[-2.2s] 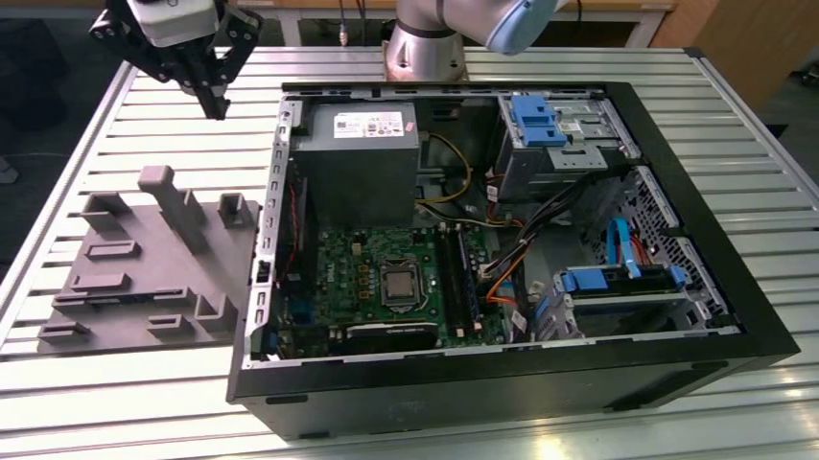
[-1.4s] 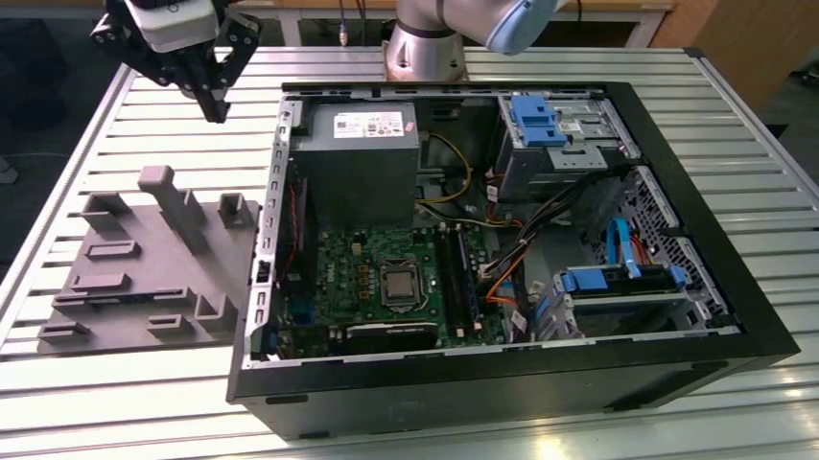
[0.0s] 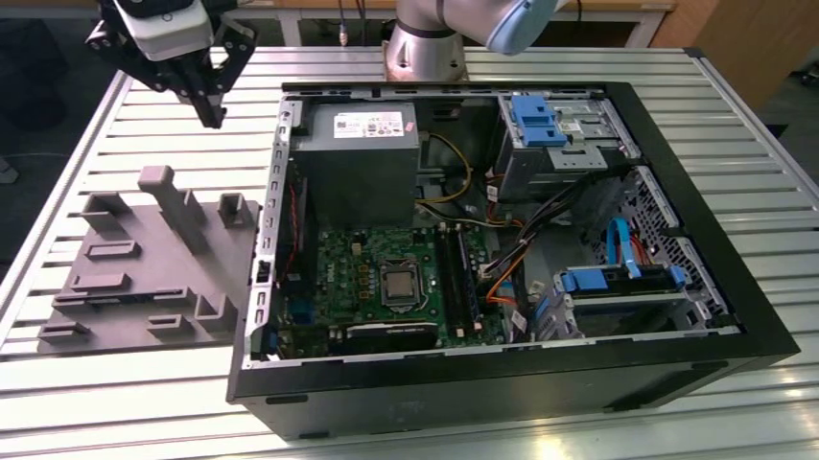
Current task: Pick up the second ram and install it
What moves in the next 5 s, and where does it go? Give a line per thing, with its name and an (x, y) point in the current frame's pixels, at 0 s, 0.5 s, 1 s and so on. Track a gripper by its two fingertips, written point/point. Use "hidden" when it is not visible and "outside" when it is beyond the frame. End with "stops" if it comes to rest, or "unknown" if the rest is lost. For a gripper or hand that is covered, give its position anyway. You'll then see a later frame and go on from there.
gripper: (216, 129)/(215, 129) (214, 130)/(213, 130) (211, 132)/(211, 132) (209, 133)/(208, 133) (206, 134)/(205, 134) (202, 134)/(202, 134) (199, 135)/(198, 135) (194, 136)/(193, 136) (189, 137)/(189, 137) (185, 138)/(184, 138) (181, 138)/(180, 138)

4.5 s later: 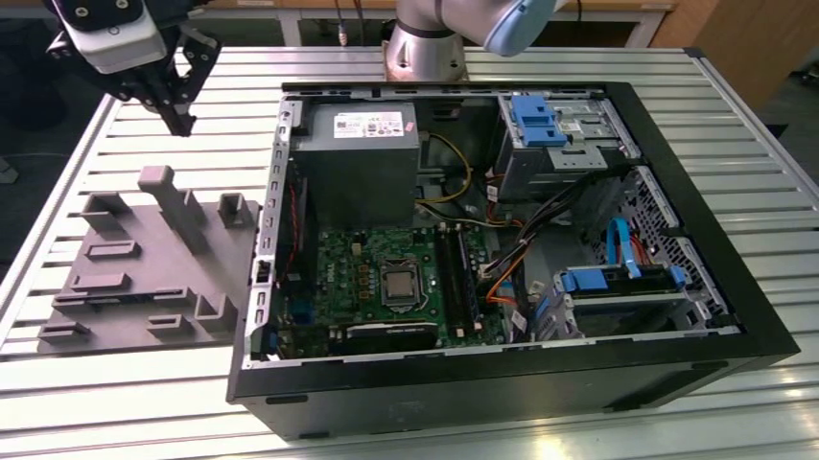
gripper: (185, 138)/(184, 138) (181, 138)/(180, 138) (177, 139)/(177, 139) (174, 140)/(173, 140) (170, 140)/(170, 140) (168, 141)/(168, 141) (166, 141)/(165, 141) (163, 142)/(162, 142) (160, 142)/(160, 142) stops

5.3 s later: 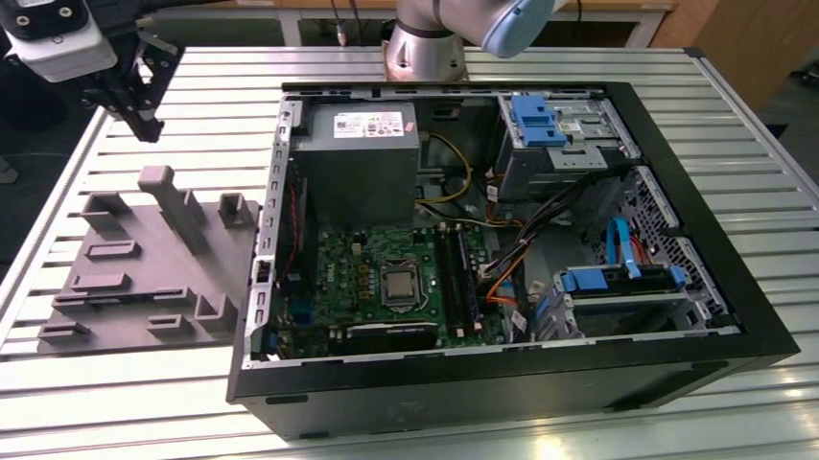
gripper: (154, 144)/(153, 144) (150, 144)/(150, 144) (148, 145)/(147, 145) (145, 145)/(145, 145) (143, 146)/(142, 146) (140, 146)/(140, 146) (138, 147)/(138, 147) (134, 147)/(133, 147) (131, 148)/(130, 148) stops

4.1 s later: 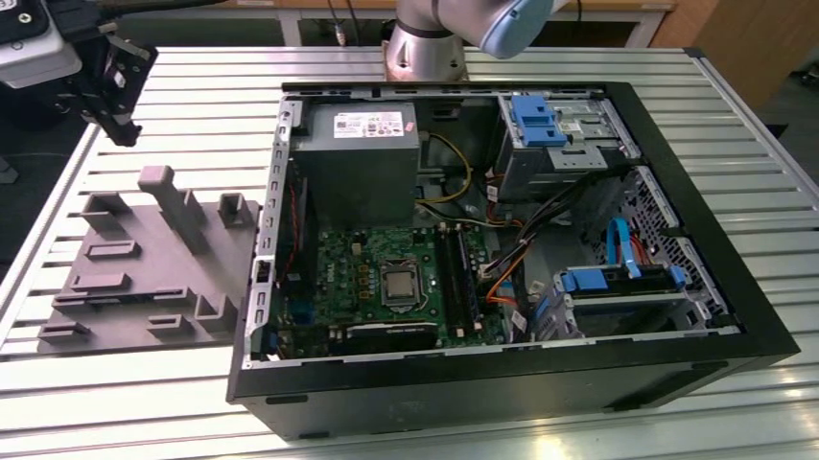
gripper: (131, 148)/(130, 148) (128, 148)/(127, 148) (125, 149)/(125, 149) (123, 149)/(122, 149) (120, 149)/(120, 149) (118, 150)/(117, 150) (114, 150)/(114, 150) (112, 150)/(111, 150) (108, 151)/(108, 151) stops

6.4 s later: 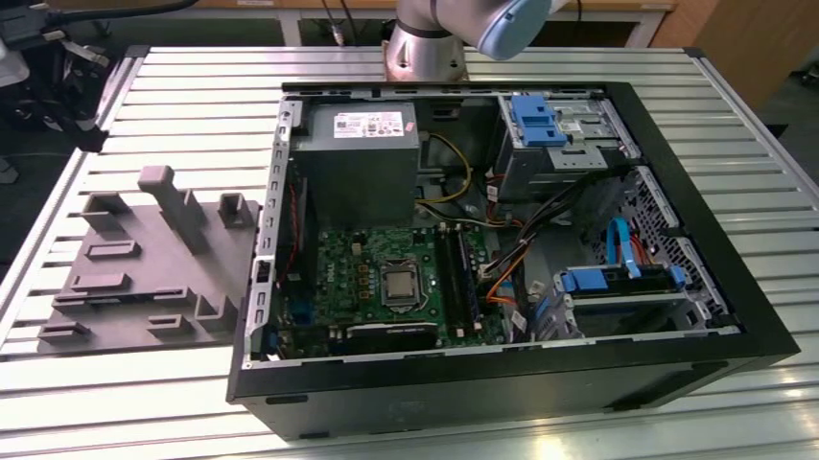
gripper: (97, 154)/(97, 154) (96, 156)/(95, 156) (95, 160)/(95, 160) (95, 164)/(94, 164) (94, 166)/(94, 166) (94, 168)/(93, 168) (93, 169)/(93, 169) (93, 171)/(92, 171) (92, 174)/(91, 174) (91, 179)/(90, 179) (91, 184)/(90, 184)

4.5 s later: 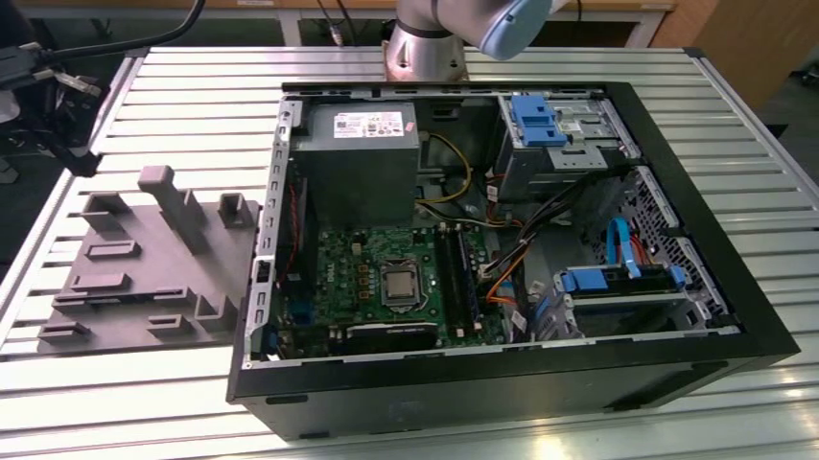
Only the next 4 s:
gripper: (91, 179)/(90, 179) (91, 184)/(90, 184) (90, 190)/(89, 190) (89, 196)/(88, 196) (88, 200)/(88, 200) (88, 205)/(88, 205) (88, 208)/(88, 208) stops

